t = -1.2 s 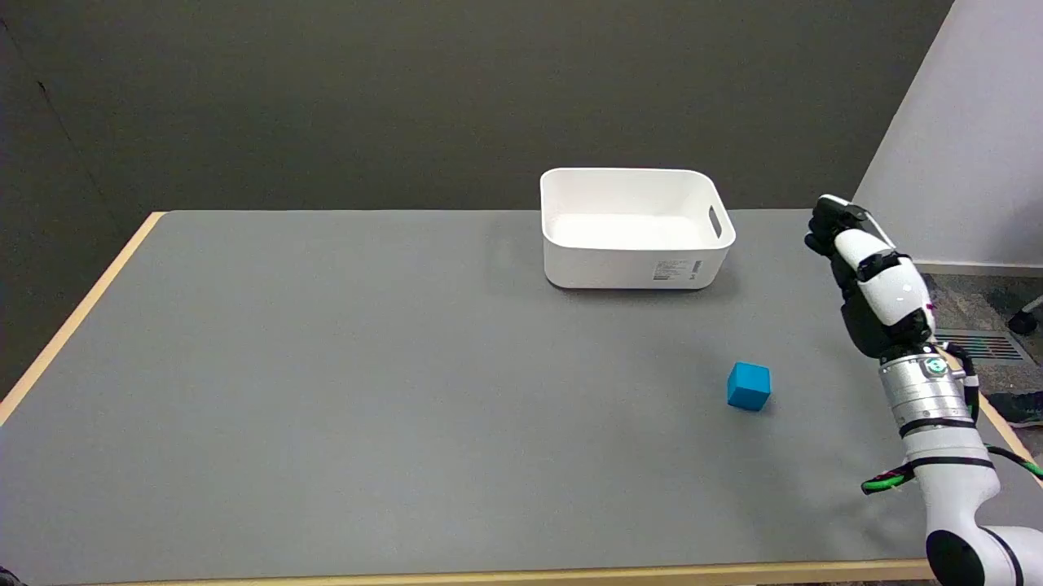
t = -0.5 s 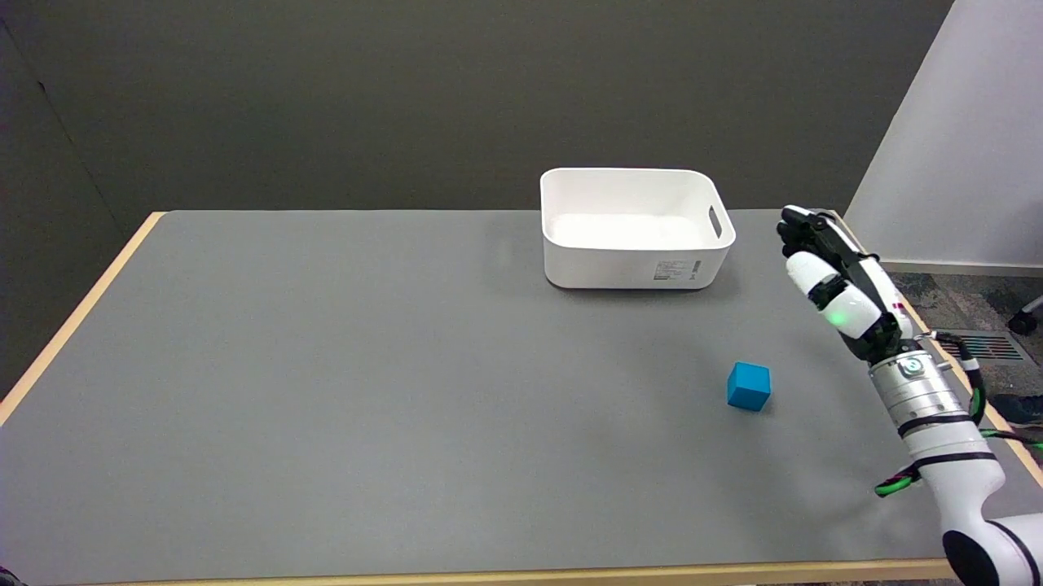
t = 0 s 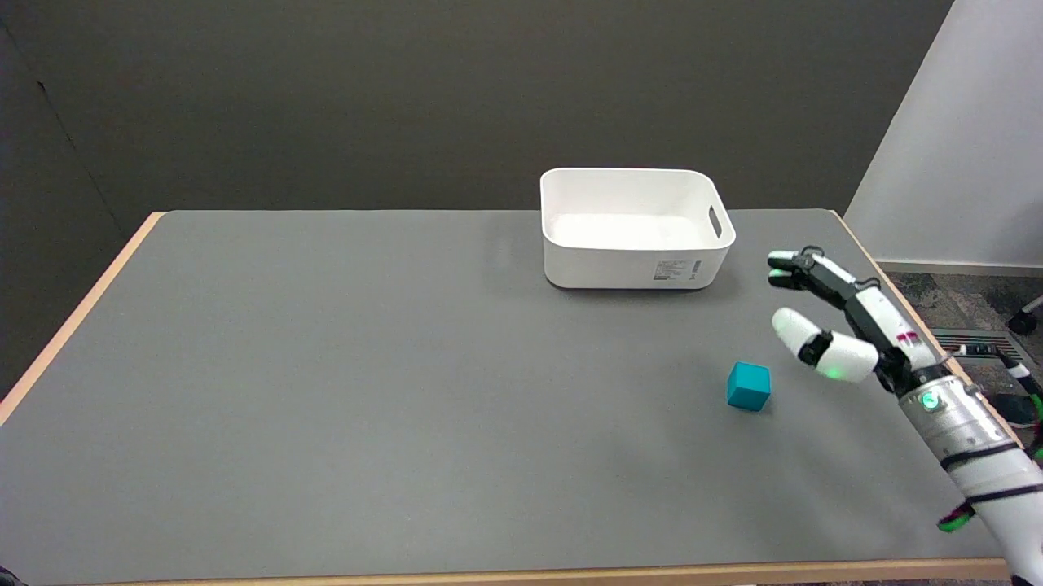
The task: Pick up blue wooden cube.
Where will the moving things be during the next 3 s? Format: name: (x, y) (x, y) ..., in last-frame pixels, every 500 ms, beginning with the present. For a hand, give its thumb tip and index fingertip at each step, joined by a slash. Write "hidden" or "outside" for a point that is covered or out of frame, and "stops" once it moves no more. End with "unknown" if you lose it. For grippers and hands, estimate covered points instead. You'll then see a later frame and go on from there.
blue wooden cube: (748, 386) (748, 386) (748, 386) (748, 386) (753, 397) (749, 377) (743, 348)
white and black robot hand: (779, 316)/(769, 259) (759, 352)/(752, 291) (740, 387)/(735, 322) (736, 402)/(733, 340) (736, 411)/(727, 358) (731, 391)/(730, 347) (724, 365)/(735, 329)

